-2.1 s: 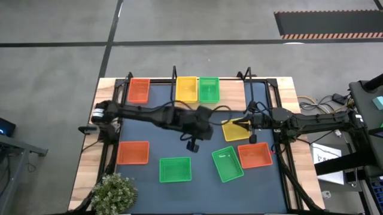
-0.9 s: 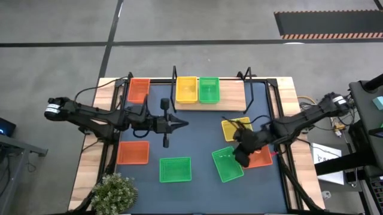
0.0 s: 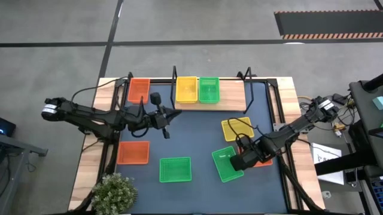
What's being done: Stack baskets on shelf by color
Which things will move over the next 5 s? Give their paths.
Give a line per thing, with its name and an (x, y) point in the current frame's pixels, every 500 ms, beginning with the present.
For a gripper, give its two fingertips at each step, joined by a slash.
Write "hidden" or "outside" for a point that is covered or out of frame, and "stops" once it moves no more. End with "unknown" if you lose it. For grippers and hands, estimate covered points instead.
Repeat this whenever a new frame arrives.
orange plastic basket: (255, 155) (255, 155) (255, 155) (256, 155) (257, 156) (261, 159) (249, 155) (225, 131) (229, 100) (234, 86) (234, 88)
robot's right gripper: (243, 162)/(245, 161) (237, 155)/(243, 154) (237, 153)/(242, 152) (238, 154)/(242, 153) (240, 156)/(240, 156) (252, 165)/(252, 165) (244, 168)/(244, 168) (217, 137)/(217, 137) (223, 103)/(223, 103) (231, 95)/(231, 95) (229, 98)/(229, 98)

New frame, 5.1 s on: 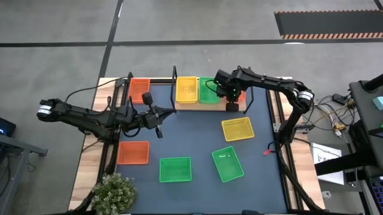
robot's right gripper: (229, 99)/(229, 99) (230, 101)/(230, 101) (228, 102)/(228, 102) (227, 103)/(227, 100) (234, 104)/(234, 101) (236, 101)/(236, 101) (235, 102)/(235, 101) (236, 102)/(236, 101) (234, 101)/(234, 98) (227, 109)/(228, 106) (221, 127)/(221, 125)

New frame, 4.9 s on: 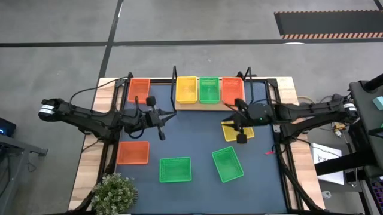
green plastic basket: (175, 170) (175, 170) (175, 170) (175, 170) (175, 170) (176, 169) (177, 162) (182, 144) (200, 108) (207, 92) (209, 87)
robot's right gripper: (222, 124)/(222, 122) (215, 135)/(215, 133) (203, 152)/(200, 146) (195, 163)/(190, 159) (192, 171)/(186, 167) (192, 173)/(187, 171) (189, 171)/(189, 171) (189, 157)/(189, 157) (200, 119)/(200, 119) (204, 100)/(204, 100) (206, 97)/(206, 97)

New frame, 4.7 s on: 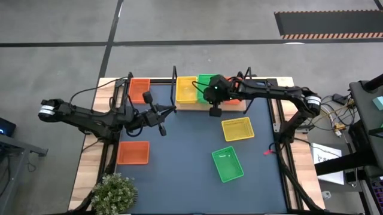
robot's left gripper: (176, 107)/(176, 107) (176, 107)/(176, 107) (176, 106)/(176, 106) (176, 106)/(176, 106) (176, 106)/(176, 106) (176, 107)/(176, 107) (176, 107)/(176, 107) (176, 107)/(176, 107) (175, 110)/(175, 110) (171, 107)/(171, 107) (147, 111)/(147, 111)
robot's right gripper: (205, 98)/(205, 98) (206, 97)/(206, 97) (207, 95)/(207, 95) (207, 95)/(207, 95) (207, 97)/(207, 97) (209, 98)/(210, 94) (213, 106)/(213, 104) (212, 120)/(212, 120) (215, 119)/(215, 119) (222, 117)/(222, 117) (224, 117)/(224, 117)

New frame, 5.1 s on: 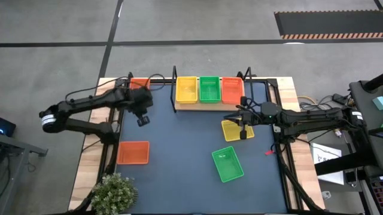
orange plastic basket: (139, 90) (139, 90) (139, 90) (138, 93) (140, 101) (160, 115) (179, 129) stops
robot's left gripper: (146, 110)/(146, 110) (144, 101)/(144, 106) (144, 99)/(144, 103) (142, 100)/(142, 100) (146, 110)/(146, 110) (177, 138)/(177, 138) (184, 141)/(184, 142) (186, 137)/(185, 140) (187, 121)/(186, 125) (176, 117)/(176, 121) (169, 116)/(170, 120)
robot's right gripper: (224, 117)/(224, 117) (224, 117)/(224, 117) (224, 117)/(224, 117) (224, 117)/(224, 117) (224, 117)/(224, 117) (224, 117)/(224, 117) (224, 118)/(224, 118) (223, 121)/(223, 121) (206, 133)/(206, 133) (188, 138)/(188, 137) (178, 142)/(179, 136)

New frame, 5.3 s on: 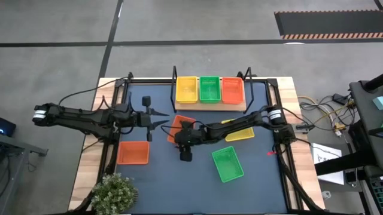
orange plastic basket: (181, 130) (182, 130) (183, 131) (187, 129) (200, 114) (218, 92) (230, 86) (231, 87) stops
robot's right gripper: (175, 146)/(175, 139) (174, 144)/(175, 140) (176, 143)/(176, 143) (186, 142)/(186, 142) (202, 123)/(202, 123) (220, 101)/(220, 101) (229, 91)/(229, 91) (231, 93)/(231, 93) (231, 96)/(231, 95) (231, 95)/(231, 92) (225, 95)/(225, 95)

